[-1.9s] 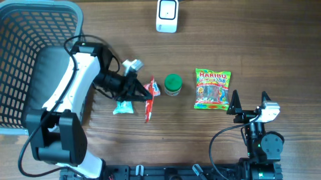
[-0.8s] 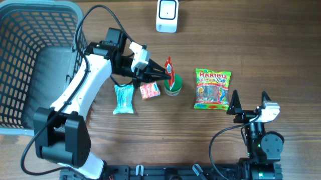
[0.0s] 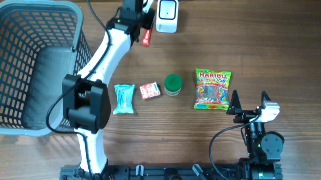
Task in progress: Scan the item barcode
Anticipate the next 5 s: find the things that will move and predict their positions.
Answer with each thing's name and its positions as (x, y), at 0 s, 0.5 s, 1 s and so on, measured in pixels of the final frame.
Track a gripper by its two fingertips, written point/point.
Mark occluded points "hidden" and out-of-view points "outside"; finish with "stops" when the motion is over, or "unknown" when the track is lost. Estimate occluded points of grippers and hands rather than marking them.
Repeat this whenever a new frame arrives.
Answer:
red stick sachet: (147, 31) (147, 31) (147, 31) (146, 36) (147, 36) (159, 21) (171, 17) (205, 28) (247, 73) (254, 84) (254, 84)
robot's left gripper: (145, 9)/(145, 9) (126, 13)/(147, 22) (141, 29)/(160, 38) (146, 37)/(146, 37) (139, 39)/(139, 39) (161, 19)/(161, 19) (162, 26)/(162, 27) (208, 40)/(208, 40) (244, 73)/(256, 78) (176, 26)/(199, 32) (153, 40)/(178, 51)
robot's right gripper: (235, 91)/(262, 91) (235, 91)/(262, 91) (235, 91)/(262, 91) (235, 91)/(262, 91) (235, 91)/(262, 91) (235, 91)/(262, 91) (235, 91)/(262, 91) (235, 91)/(262, 91) (235, 91)/(262, 91) (235, 91)/(262, 91) (234, 99)/(257, 101)

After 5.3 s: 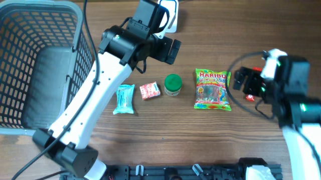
red stick sachet: (254, 84) (254, 84) (252, 83) (290, 85) hidden (319, 93) stops
robot's left gripper: (149, 36)/(175, 48) (19, 13)/(84, 28) outside/(44, 43) outside/(29, 93) outside/(35, 112) outside outside/(28, 61) outside/(15, 166) outside (14, 138)/(68, 143) (74, 97)/(110, 108)
robot's right gripper: (233, 72)/(260, 78) (252, 60)/(270, 74) (248, 74)/(262, 83) (293, 74)/(293, 75) outside (205, 53)/(226, 63) (169, 69)/(192, 77) (165, 80)/(187, 89) (165, 89)/(180, 96) (172, 69)/(188, 69) (167, 7)/(184, 7)

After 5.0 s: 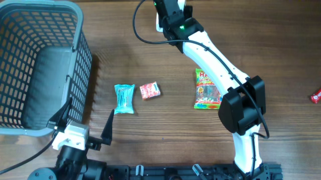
green-lidded jar: hidden (176, 8) (208, 10) (272, 41) (315, 72) stops
Haribo candy bag: (212, 89) (212, 89) (212, 89) (212, 89) (212, 89) (212, 89) (212, 89) (207, 95) (188, 100) (175, 80) (174, 46)
robot's left gripper: (74, 97)/(110, 108) (79, 94)/(112, 103) (74, 94)/(109, 101) (94, 89)/(123, 96) (89, 99)/(115, 96) (91, 103)/(116, 100) (93, 116)/(117, 113) stops
robot's right gripper: (167, 7)/(184, 7) (164, 5)/(179, 3) (186, 14)/(200, 13) (277, 45)/(291, 54) (318, 73)/outside (315, 57)/outside (230, 54)/(257, 61) (201, 93)/(222, 95) (181, 102)/(182, 102) (173, 89)/(173, 89) (186, 26)/(187, 26)

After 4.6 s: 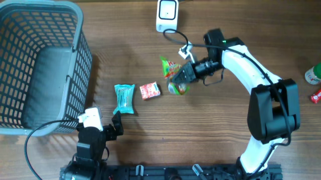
Haribo candy bag: (174, 76) (174, 38) (177, 8) (246, 23) (298, 44) (303, 50) stops
small pink packet: (150, 91) (150, 91) (150, 91) (150, 91) (150, 91) (150, 91) (150, 91) (150, 91) (154, 91) (159, 91) (171, 84)
robot's right gripper: (174, 80)/(175, 80) (185, 11)/(186, 11) (167, 2)/(168, 1) (235, 13)/(236, 13) (292, 39)/(307, 51) (202, 37)/(223, 41) (137, 89)/(157, 79) (139, 89)/(160, 82) (140, 92)/(157, 86) (150, 91)/(166, 88) (172, 92)/(188, 94)

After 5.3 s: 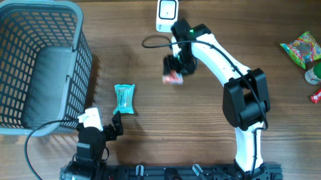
small pink packet: (173, 77) (163, 13) (172, 4) (266, 42) (285, 64) stops
teal wipes packet: (124, 99) (124, 99) (124, 99) (124, 99) (124, 99) (124, 99) (124, 99) (135, 102) (179, 106) (177, 106) (165, 104)
robot's right gripper: (163, 71)/(177, 71) outside (166, 2)/(181, 1) (263, 35)/(277, 40) (272, 34)/(291, 50) (142, 76)/(162, 77) (117, 98)/(138, 100) (136, 104)/(136, 104) (179, 105)/(179, 106) (174, 104)/(175, 105) (160, 100)/(160, 101)

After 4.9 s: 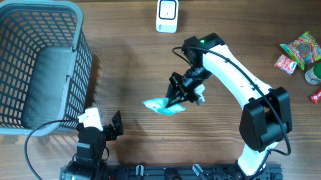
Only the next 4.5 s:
teal wipes packet: (164, 106) (172, 97) (172, 101) (166, 77) (159, 15) (192, 29) (249, 54) (277, 84) (288, 96) (288, 96)
robot's right gripper: (166, 105)/(166, 106) (174, 97)/(174, 97) (174, 101)/(174, 102) (168, 73)/(168, 73) (162, 12)/(163, 12) (173, 20)/(173, 20) (275, 60)/(275, 61) (293, 51)/(310, 73) (303, 70)/outside (280, 151)/outside

